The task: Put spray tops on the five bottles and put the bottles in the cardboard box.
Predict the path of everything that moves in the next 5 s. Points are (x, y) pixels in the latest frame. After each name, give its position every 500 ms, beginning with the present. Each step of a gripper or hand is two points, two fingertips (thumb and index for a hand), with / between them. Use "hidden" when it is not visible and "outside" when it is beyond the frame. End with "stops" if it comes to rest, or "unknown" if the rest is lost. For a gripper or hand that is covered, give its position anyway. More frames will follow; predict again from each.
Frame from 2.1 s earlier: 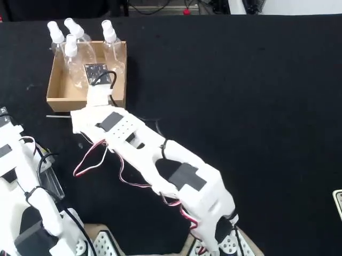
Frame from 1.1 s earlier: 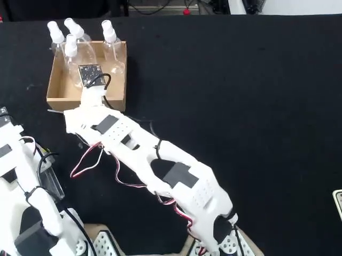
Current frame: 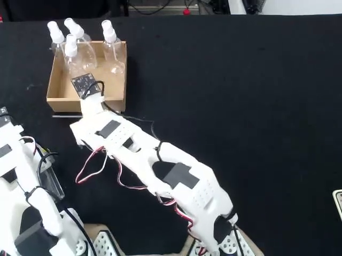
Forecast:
white spray top with tube: (83, 117) (83, 117) (84, 116) (96, 118) (123, 120) (138, 120) (138, 119) (145, 122) (156, 126) (168, 131) (185, 140)
right gripper: (92, 125)/(90, 111) (91, 124)/(90, 111) (94, 122)/(93, 111) (107, 121)/(105, 111) (134, 119)/(129, 111) (149, 116)/(142, 109) (150, 113)/(142, 107) (152, 115)/(148, 110) (157, 121)/(158, 115) (161, 126)/(167, 121) (173, 137)/(179, 130)

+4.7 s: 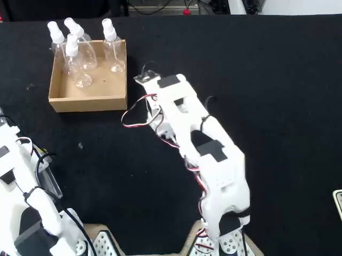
white spray top with tube: (172, 133) (188, 142) (181, 137) (178, 137) (178, 137) (180, 131) (200, 113) (221, 103) (212, 86) (203, 69) (193, 61)
clear plastic bottle: (44, 176) (44, 176) (44, 176) (44, 176) (44, 176) (46, 174) (72, 158) (106, 144) (124, 140) (142, 135) (149, 134)
left gripper: (24, 161)/(46, 153) (24, 161)/(46, 153) (24, 161)/(46, 153) (24, 161)/(46, 153) (24, 161)/(46, 153) (26, 157)/(49, 149) (60, 137)/(84, 137) (102, 122)/(128, 128) (123, 120)/(147, 131) (143, 119)/(166, 133) (150, 117)/(172, 132)
right gripper: (163, 128)/(171, 123) (175, 139)/(180, 131) (168, 135)/(174, 127) (165, 133)/(172, 126) (166, 134)/(172, 127) (169, 126)/(176, 119) (193, 95)/(202, 92) (217, 77)/(229, 77) (208, 62)/(223, 64) (199, 46)/(218, 51) (188, 38)/(209, 43)

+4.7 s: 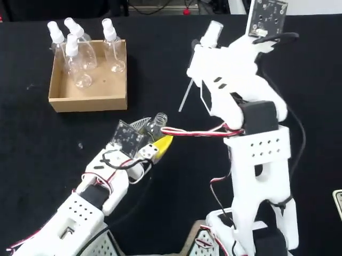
white spray top with tube: (200, 62) (189, 60) (178, 58) (165, 67) (167, 84) (155, 108) (150, 120) (149, 127) stops
left gripper: (151, 118)/(173, 134) (149, 116)/(172, 130) (146, 114)/(171, 127) stops
right gripper: (196, 40)/(215, 45) (183, 37)/(204, 42) (171, 34)/(193, 38) (158, 43)/(179, 47) (161, 63)/(182, 65) (149, 92)/(173, 87) (145, 107)/(168, 100) (142, 114)/(165, 105) (144, 109)/(170, 95) (148, 100)/(176, 81) (153, 91)/(162, 84)

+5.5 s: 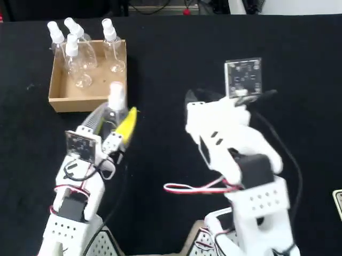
white spray top with tube: (114, 111) (89, 89) (85, 74) (87, 71) (86, 70) (90, 61) (91, 57) (92, 54) (93, 53) stops
clear plastic bottle: (113, 125) (91, 100) (88, 85) (89, 82) (88, 81) (91, 73) (93, 69) (93, 66) (95, 62) stops
left gripper: (107, 102)/(135, 107) (79, 78)/(110, 79) (75, 65)/(104, 65) (77, 64)/(105, 64) (77, 64)/(104, 63) (80, 57)/(106, 57) (82, 54)/(107, 53) (82, 51)/(108, 50) (83, 47)/(107, 45) (84, 47)/(107, 46) (85, 49)/(108, 48)
right gripper: (190, 90)/(197, 89) (172, 107)/(179, 107) (165, 115)/(172, 114) stops
human hand: outside outside outside outside outside outside outside outside outside (65, 255)/(59, 242) (69, 249)/(62, 234)

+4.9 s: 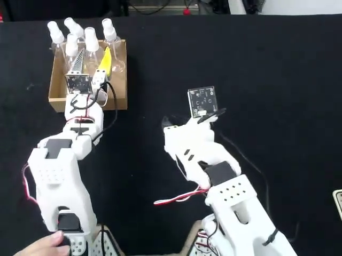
white spray top with tube: (94, 54) (96, 57) (97, 58) (97, 59) (98, 61) (100, 65) (101, 68) stops
clear plastic bottle: (95, 62) (97, 65) (98, 66) (98, 67) (99, 69) (101, 73) (103, 77) stops
left gripper: (84, 48)/(108, 47) (87, 51)/(110, 50) (88, 53)/(110, 51) (88, 54)/(111, 53) (88, 56)/(112, 55) (89, 58)/(116, 57) (88, 59)/(121, 60) (84, 63)/(116, 62) (80, 77)/(105, 76) (72, 102)/(81, 102) (62, 115)/(66, 115)
human hand: (68, 249)/(61, 234) (74, 247)/(67, 234) (75, 251)/(69, 239) (77, 254)/(71, 243) (76, 255)/(74, 247) (73, 255)/(75, 249) (72, 255)/(74, 249) outside outside outside outside

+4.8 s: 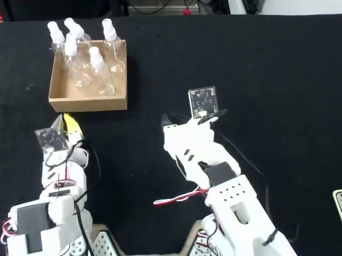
left gripper: (61, 114)/(66, 113) (63, 118)/(67, 118) (64, 123)/(69, 122) (53, 121)/(58, 120) (47, 124)/(51, 123) (53, 144)/(57, 143) (63, 162)/(67, 160) (65, 161)/(69, 160) (71, 161)/(76, 160) stops
right gripper: (164, 114)/(171, 113) (171, 113)/(178, 112) (178, 111)/(185, 110) (189, 117)/(195, 115) (192, 129)/(198, 127) (191, 146)/(197, 146) (192, 163)/(198, 162) (199, 174)/(204, 172) (212, 173)/(218, 173) stops

